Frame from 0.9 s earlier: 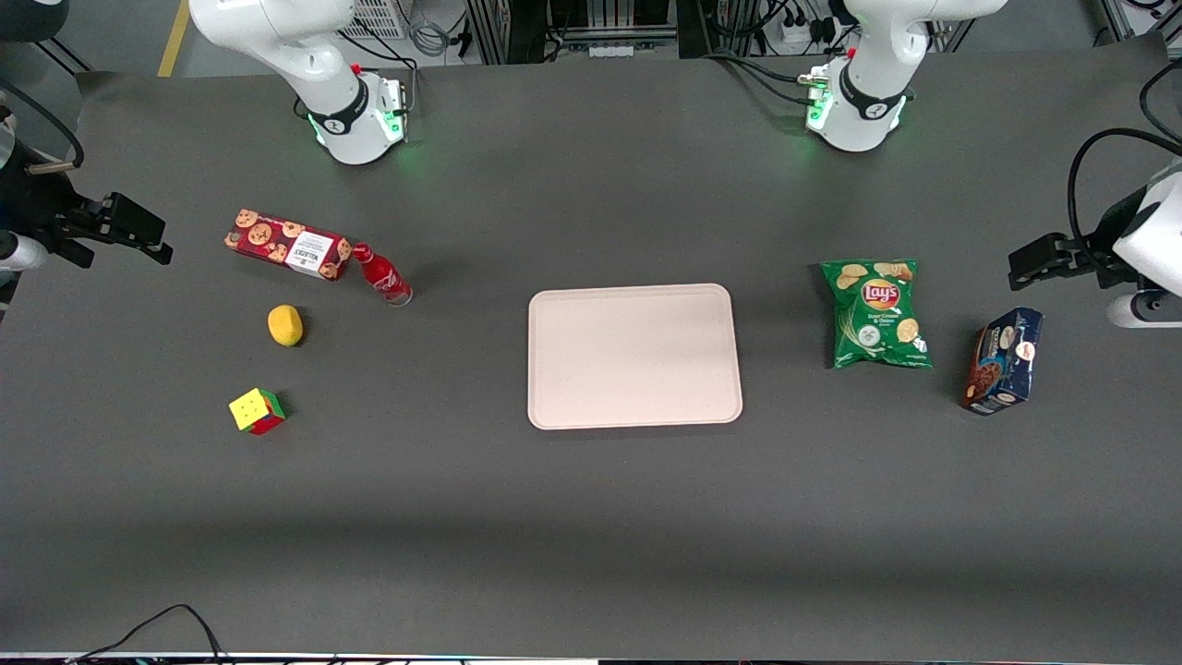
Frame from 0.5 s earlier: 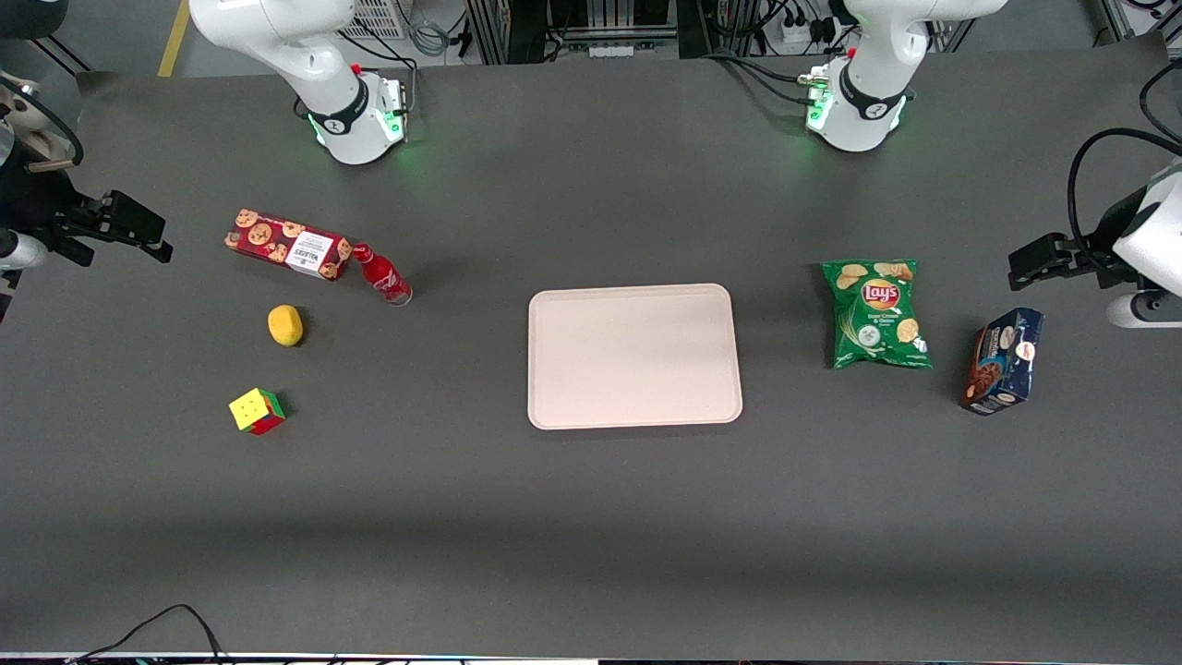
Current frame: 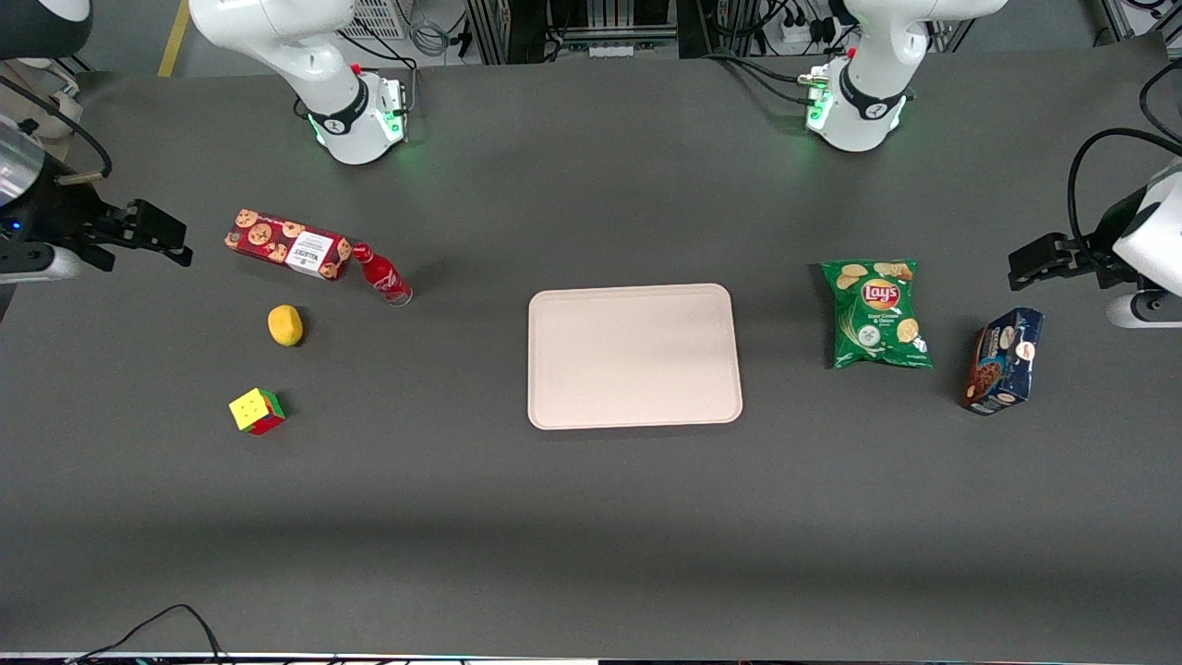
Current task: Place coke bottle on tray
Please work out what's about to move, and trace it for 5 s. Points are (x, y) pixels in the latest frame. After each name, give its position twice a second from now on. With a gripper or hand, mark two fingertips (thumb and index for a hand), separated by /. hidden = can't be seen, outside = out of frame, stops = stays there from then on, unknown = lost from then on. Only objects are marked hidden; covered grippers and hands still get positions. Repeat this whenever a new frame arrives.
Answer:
red coke bottle: (382, 275) (382, 275) (382, 275) (382, 275) (382, 275) (382, 275) (382, 275) (376, 273) (364, 274) (426, 296) (478, 317)
bystander's hand: outside outside outside outside outside (93, 40)/(101, 51) (73, 69)/(83, 82) (69, 84)/(79, 96) stops
gripper: (118, 265)/(188, 261) (235, 274)/(298, 269) (309, 260)/(363, 255) (329, 261)/(381, 255) (336, 263)/(386, 256) (349, 264)/(381, 259) (358, 263)/(375, 261) (354, 259)/(372, 257) (323, 247)/(345, 244) (386, 276)/(409, 274) (508, 329)/(529, 330)

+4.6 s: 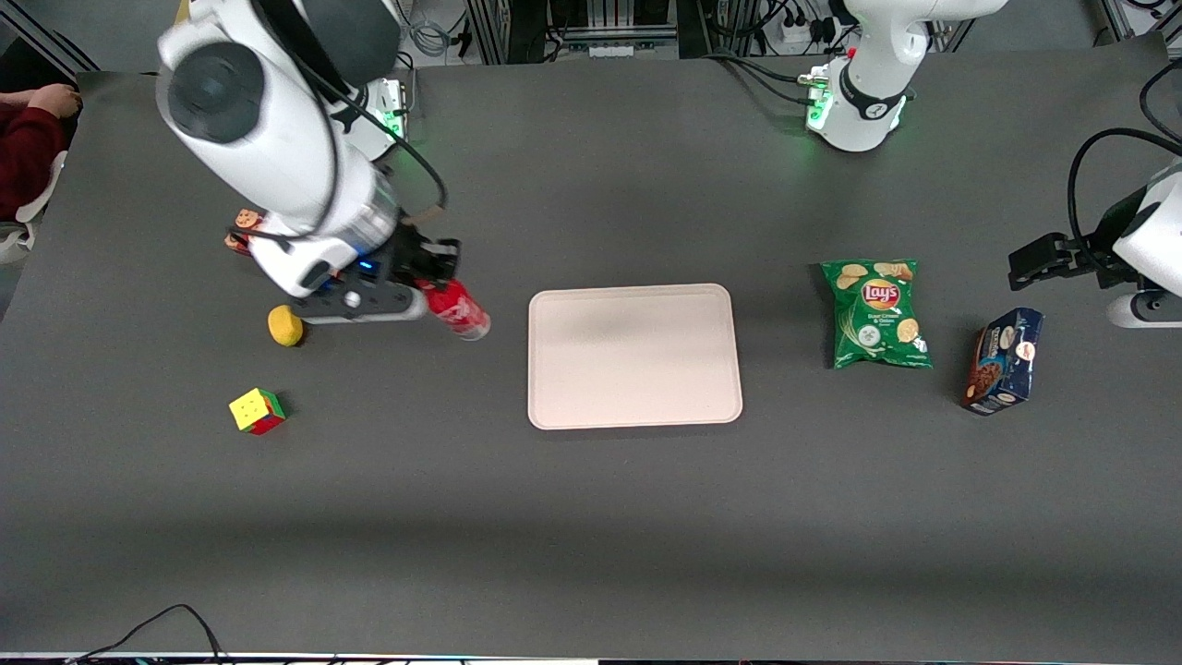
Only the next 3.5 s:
red coke bottle: (452, 305) (487, 321) (522, 337) (556, 353) stops
gripper: (422, 286)/(445, 285) (522, 338)/(543, 339) (536, 348)/(555, 350) (539, 351)/(558, 352) (523, 348)/(571, 352) (436, 345)/(496, 351) (223, 300)/(287, 297) (145, 283)/(207, 279)

